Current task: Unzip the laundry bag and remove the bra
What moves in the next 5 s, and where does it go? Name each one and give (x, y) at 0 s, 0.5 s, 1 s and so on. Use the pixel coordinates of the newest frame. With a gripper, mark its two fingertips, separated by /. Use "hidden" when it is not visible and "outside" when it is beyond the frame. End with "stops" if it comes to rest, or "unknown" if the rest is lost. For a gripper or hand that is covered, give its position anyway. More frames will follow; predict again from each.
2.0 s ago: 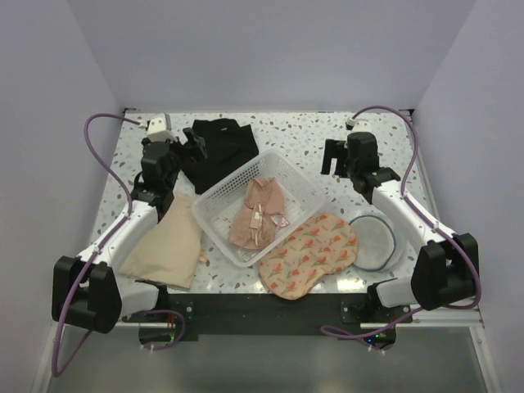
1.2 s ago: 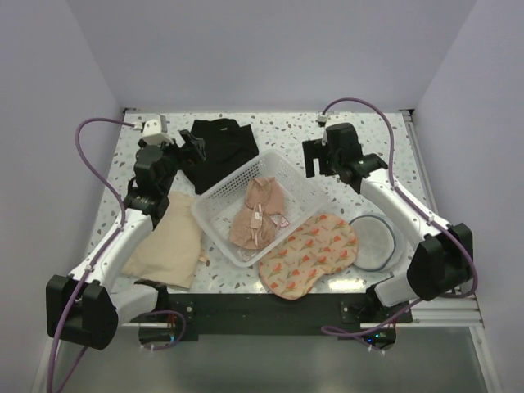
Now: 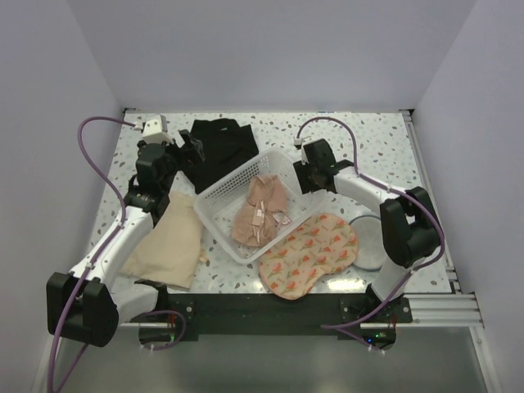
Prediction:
white plastic basket: (260, 205) (275, 180) (291, 160) (311, 149) (314, 147) (318, 145) stops
pinkish-beige bra: (261, 210) (275, 187) (290, 167) (310, 156) (311, 154) stops
robot's left gripper: (173, 148)/(200, 143) (173, 149)/(200, 143) (174, 150)/(201, 144) (176, 151)/(202, 145) (177, 146)/(203, 139) (176, 146)/(202, 138) (177, 161)/(203, 153) (177, 159)/(202, 153) (182, 146)/(206, 145) (185, 154)/(205, 152) (184, 157)/(185, 157)
robot's right gripper: (304, 187)/(315, 183) (315, 181)/(322, 179) (348, 167)/(355, 167) (363, 164)/(370, 164) (360, 152)/(368, 152) (361, 157)/(379, 156) (359, 133)/(384, 134) (309, 139)/(334, 135) (297, 141)/(322, 135) (294, 153)/(318, 147) (295, 156)/(320, 150)

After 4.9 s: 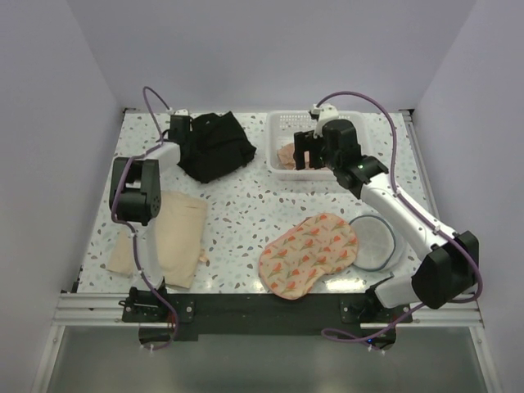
black garment: (215, 147) (195, 157) (180, 157) (169, 154) (164, 152) stops
folded cream cloth: (162, 238) (162, 238) (162, 238) (162, 238) (162, 238) (162, 238) (162, 238) (162, 238) (161, 238) (151, 234) (144, 229)
robot's left gripper: (189, 153)/(190, 153) (170, 172)/(170, 172) (154, 178)/(154, 178) (139, 175)/(151, 162) (132, 164)/(152, 147) (169, 185)/(192, 175) (185, 219)/(209, 211) (179, 232)/(203, 220) (167, 240)/(190, 223) (152, 238)/(170, 217) (144, 235)/(159, 212)
robot's right gripper: (295, 155)/(319, 149) (294, 162)/(318, 155) (291, 166)/(315, 159) (289, 169)/(313, 161) (285, 171)/(308, 163) (281, 176)/(304, 170) (279, 196)/(302, 190) (281, 195)/(304, 190) (283, 193)/(307, 188) (286, 189)/(310, 184) (287, 189)/(311, 185)

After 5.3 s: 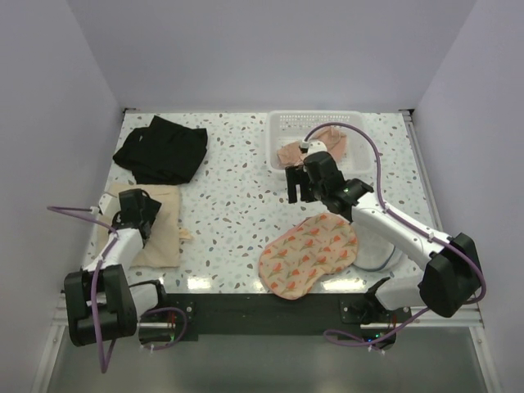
peach floral laundry bag: (307, 255) (307, 255) (307, 255) (304, 253) (284, 242) (265, 224) (260, 220) (256, 222) (254, 226) (251, 231) (251, 233)
robot's left gripper: (140, 231)/(152, 207) (137, 224)/(151, 202) (150, 206)/(171, 190) (196, 205)/(219, 199) (202, 202)/(225, 200) (206, 212)/(229, 211) (215, 223)/(238, 225) (214, 228)/(235, 230) (211, 216)/(232, 217) (219, 202)/(240, 203) (207, 186)/(236, 184)
robot's right gripper: (289, 192)/(314, 187) (309, 200)/(335, 198) (314, 218)/(340, 217) (313, 243)/(337, 243) (290, 229)/(312, 227) (268, 209)/(288, 202) (261, 205)/(281, 198) (257, 210)/(277, 202) (265, 227)/(286, 220) (260, 253)/(280, 243) (264, 250)/(285, 239)

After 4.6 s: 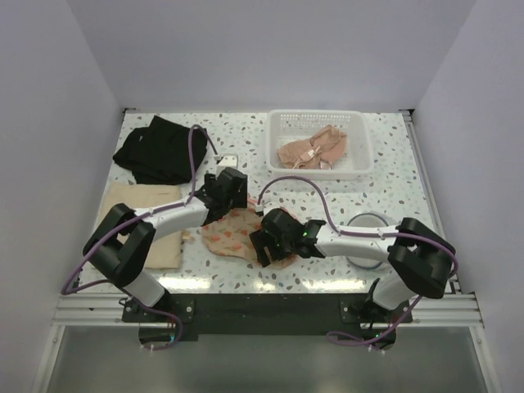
peach floral laundry bag: (251, 233) (251, 233) (251, 233) (252, 233) (251, 232) (244, 221) (240, 212) (239, 210) (239, 210) (239, 209) (239, 205)
robot's left gripper: (218, 195)/(241, 196) (201, 183)/(230, 180) (194, 210)/(219, 207) (177, 214)/(203, 207) (170, 218)/(195, 209) (172, 223)/(197, 214) (179, 224)/(202, 216) (192, 224)/(213, 218) (205, 229)/(223, 225) (215, 230)/(225, 227) (224, 216)/(224, 216)
robot's right gripper: (259, 259)/(279, 248) (265, 243)/(287, 231) (263, 231)/(284, 214) (248, 240)/(259, 218) (247, 244)/(258, 224) (233, 228)/(252, 216) (227, 210)/(249, 204) (227, 195)/(251, 185) (243, 210)/(266, 199) (247, 210)/(270, 200) (258, 219)/(280, 207)

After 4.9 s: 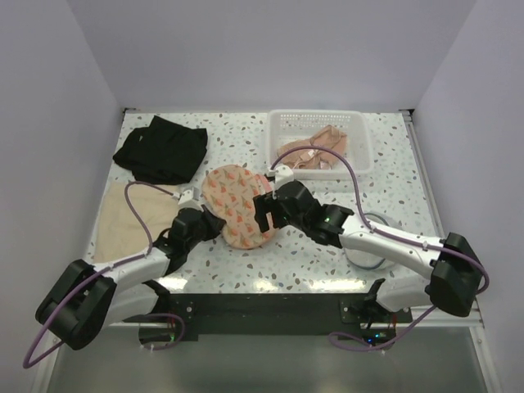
peach floral laundry bag: (239, 206) (238, 200) (238, 196) (239, 198) (238, 197) (237, 195) (237, 194) (237, 195) (237, 197) (243, 198) (248, 198)
robot's left gripper: (224, 221)/(224, 221) (221, 205)/(221, 205) (229, 198)/(229, 198) (229, 202)/(229, 202) (229, 202)/(229, 202) (229, 207)/(229, 207) stops
robot's right gripper: (256, 217)/(278, 206) (258, 234)/(277, 220) (237, 250)/(250, 237) (230, 246)/(240, 236) (230, 236)/(242, 227) (228, 223)/(237, 217) (236, 218)/(236, 218) (242, 224)/(242, 224) (248, 231)/(248, 231) (257, 234)/(257, 234) (264, 237)/(264, 237)

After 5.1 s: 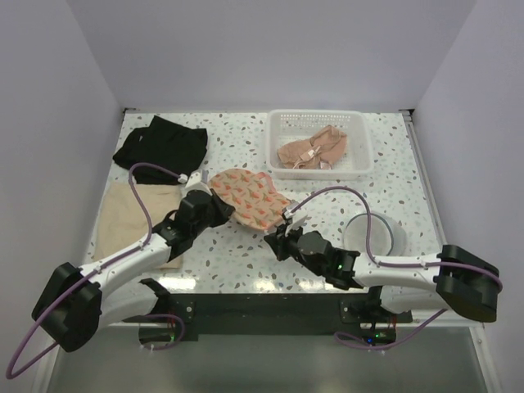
peach floral laundry bag: (249, 198) (245, 197) (244, 194) (246, 193) (245, 193) (244, 192) (244, 192) (246, 190) (249, 186) stops
robot's left gripper: (231, 207)/(231, 207) (233, 203)/(233, 203) (226, 196)/(228, 196) (226, 195)/(229, 195) (226, 196)/(229, 196) (226, 196)/(229, 196) (226, 198)/(228, 198) (226, 197)/(229, 196) (230, 193)/(233, 192) stops
robot's right gripper: (265, 237)/(265, 237) (269, 235)/(270, 235) (265, 245)/(265, 245) (245, 242)/(253, 237) (240, 241)/(250, 235) (241, 235)/(252, 229) (245, 228)/(245, 228) (246, 234)/(246, 234) (242, 237)/(244, 236) (250, 233)/(264, 227) (244, 224)/(256, 220)

